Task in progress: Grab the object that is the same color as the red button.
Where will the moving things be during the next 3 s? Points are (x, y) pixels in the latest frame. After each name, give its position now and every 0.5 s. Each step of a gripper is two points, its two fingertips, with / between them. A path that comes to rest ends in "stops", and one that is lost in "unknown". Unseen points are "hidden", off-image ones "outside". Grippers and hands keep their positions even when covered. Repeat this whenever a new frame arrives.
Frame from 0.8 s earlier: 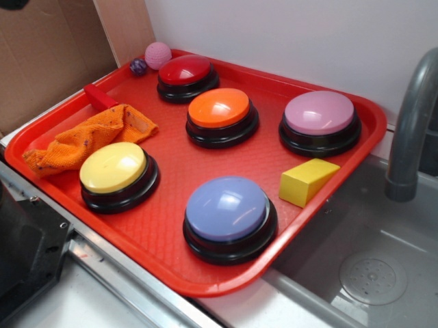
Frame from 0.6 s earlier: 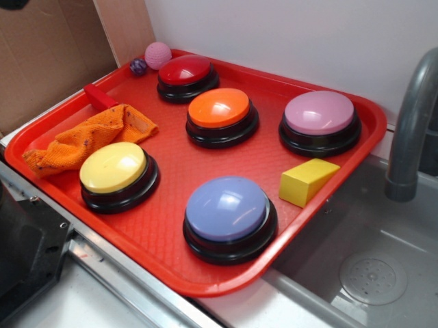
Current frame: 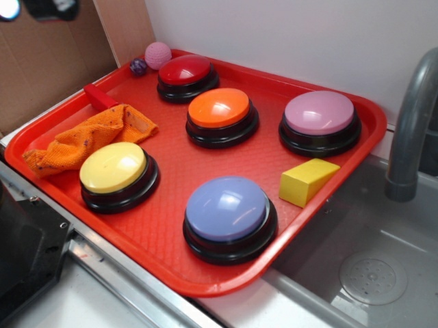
red block: (103, 102) (103, 102) (103, 102) (103, 102) (108, 89) (116, 72) (123, 56)
robot's right gripper: (18, 19)/(66, 18) (47, 55)/(101, 37) (56, 85)/(102, 61) (80, 110)/(118, 87) (96, 118)/(122, 103) (101, 103)/(123, 96) (121, 53)/(146, 53)

